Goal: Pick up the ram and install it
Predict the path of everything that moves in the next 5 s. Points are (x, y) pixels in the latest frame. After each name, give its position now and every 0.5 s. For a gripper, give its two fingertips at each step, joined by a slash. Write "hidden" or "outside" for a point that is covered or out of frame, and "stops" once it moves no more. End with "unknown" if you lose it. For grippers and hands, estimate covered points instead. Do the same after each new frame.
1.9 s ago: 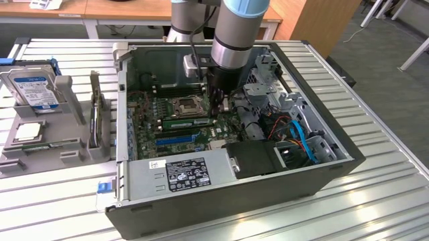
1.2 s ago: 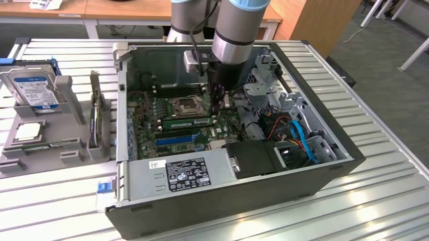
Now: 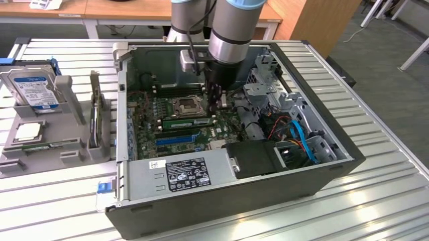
black robot gripper: (208, 116)/(208, 113) (203, 116)/(203, 114) (198, 117)/(197, 114) (192, 117)/(191, 114) (186, 117)/(186, 115) (184, 118)/(183, 115) (181, 118)/(181, 115) (179, 118)/(179, 116) stops

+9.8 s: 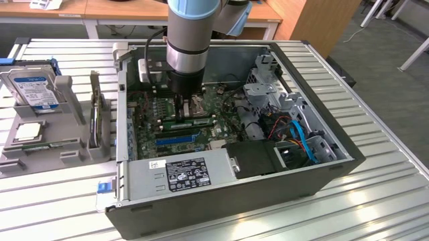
black robot gripper: (178, 123)/(178, 120) (178, 123)/(178, 120) (178, 123)/(178, 120) (178, 123)/(178, 120) (178, 122)/(178, 120) (178, 118)/(178, 115) (178, 111)/(178, 108) (178, 108)/(178, 106) (178, 106)/(178, 103) (178, 104)/(178, 101) (178, 102)/(178, 99)

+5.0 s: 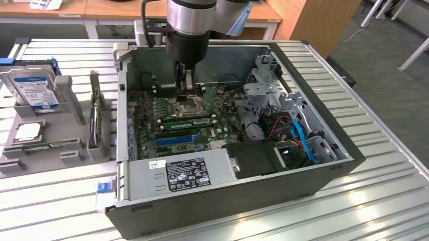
black robot gripper: (178, 102)/(178, 99) (178, 99)/(178, 97) (178, 97)/(178, 94) (178, 95)/(178, 92) (178, 94)/(178, 91) (178, 92)/(178, 90) (178, 92)/(178, 89) (180, 92)/(180, 89) (184, 91)/(184, 88) (189, 91)/(189, 88) (193, 90)/(193, 88)

